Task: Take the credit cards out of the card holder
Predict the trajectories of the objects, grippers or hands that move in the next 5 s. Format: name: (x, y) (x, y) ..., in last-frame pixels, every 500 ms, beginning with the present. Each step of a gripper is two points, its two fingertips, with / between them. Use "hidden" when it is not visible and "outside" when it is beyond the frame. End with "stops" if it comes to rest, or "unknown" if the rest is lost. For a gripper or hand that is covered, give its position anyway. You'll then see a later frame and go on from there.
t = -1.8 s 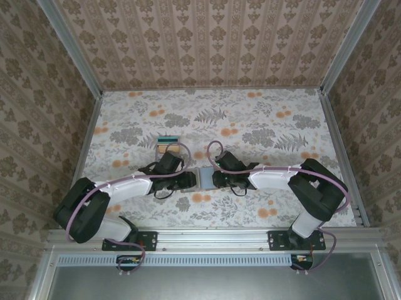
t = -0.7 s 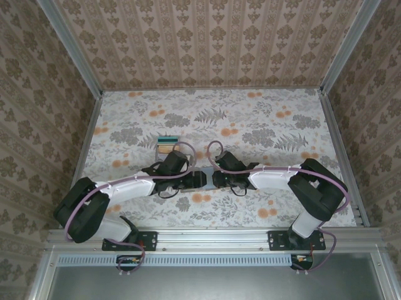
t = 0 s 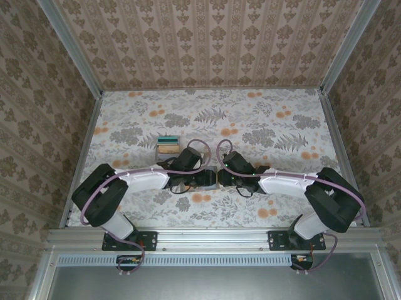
robot's left gripper: (204, 181)/(214, 180) (184, 177)/(189, 175) (181, 182)/(186, 181) stops
robot's right gripper: (221, 176)/(225, 176) (209, 174)/(213, 174) (196, 179)/(199, 179) stops

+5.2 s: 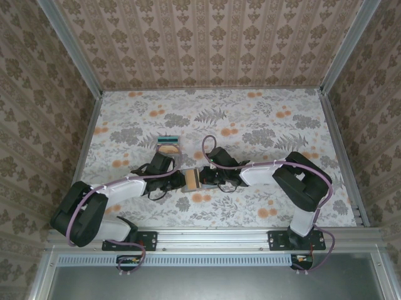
orange card with black stripe: (192, 179) (191, 179) (193, 178) (196, 177) (199, 171) (202, 165) (194, 154) (179, 144) (170, 148) stops
robot's left gripper: (181, 183)/(184, 182) (182, 183)/(184, 182) (182, 183)/(184, 182) (182, 183)/(184, 182) (181, 183)/(184, 182) (174, 178)/(184, 175) (146, 175)/(165, 169) (135, 181)/(155, 172) (127, 185)/(148, 176) stops
robot's right gripper: (200, 179)/(200, 179) (197, 178)/(200, 179) (198, 178)/(199, 178) (203, 175)/(203, 175) (211, 173)/(211, 173) (214, 168)/(214, 168) (196, 151)/(196, 151) (176, 144)/(176, 143) (171, 144)/(171, 144) stops

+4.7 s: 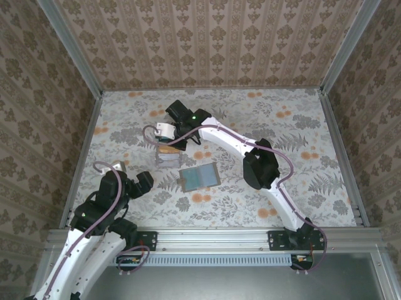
robot's left gripper: (126, 186)/(147, 176) (126, 186)/(147, 176) (131, 185)/(150, 177) (157, 182)/(167, 178) (175, 184)/(182, 182) (180, 184)/(185, 182) (183, 184)/(187, 183) (185, 184)/(190, 182) (186, 183)/(193, 181) (188, 182)/(195, 180) (182, 180)/(189, 178)
robot's right gripper: (171, 144)/(171, 143) (172, 147)/(172, 142) (173, 145)/(176, 139) (195, 150)/(201, 146) (218, 175)/(224, 174) (215, 174)/(219, 174) (215, 176)/(219, 176) stops

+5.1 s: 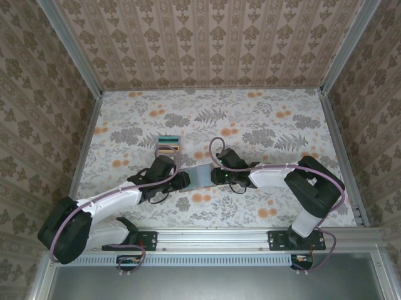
robot's left gripper: (181, 182)/(188, 180) (181, 186)/(187, 184) (184, 185)/(191, 183) (182, 183)/(198, 179) (185, 180)/(203, 177) (181, 181)/(199, 178) stops

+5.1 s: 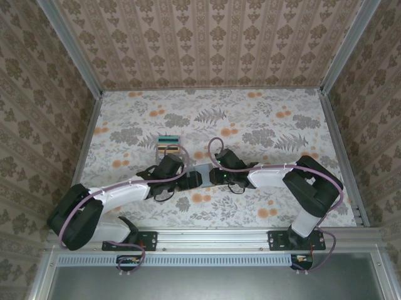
robot's left gripper: (182, 184)/(199, 180) (182, 184)/(200, 181) (182, 183)/(201, 180) (182, 182)/(201, 180) (188, 180)/(207, 178) (195, 178)/(213, 176) (200, 177)/(217, 175) (190, 172)/(203, 170) (182, 179)/(182, 179) (183, 181)/(183, 181) (182, 182)/(182, 182)
robot's right gripper: (211, 177)/(215, 177) (211, 177)/(215, 177) (211, 177)/(214, 177) (210, 177)/(214, 177) (210, 177)/(214, 177) (211, 177)/(215, 177) (215, 176)/(219, 176) (216, 178)/(220, 178) (201, 174)/(203, 174) (195, 178)/(198, 178) (194, 179)/(197, 179)

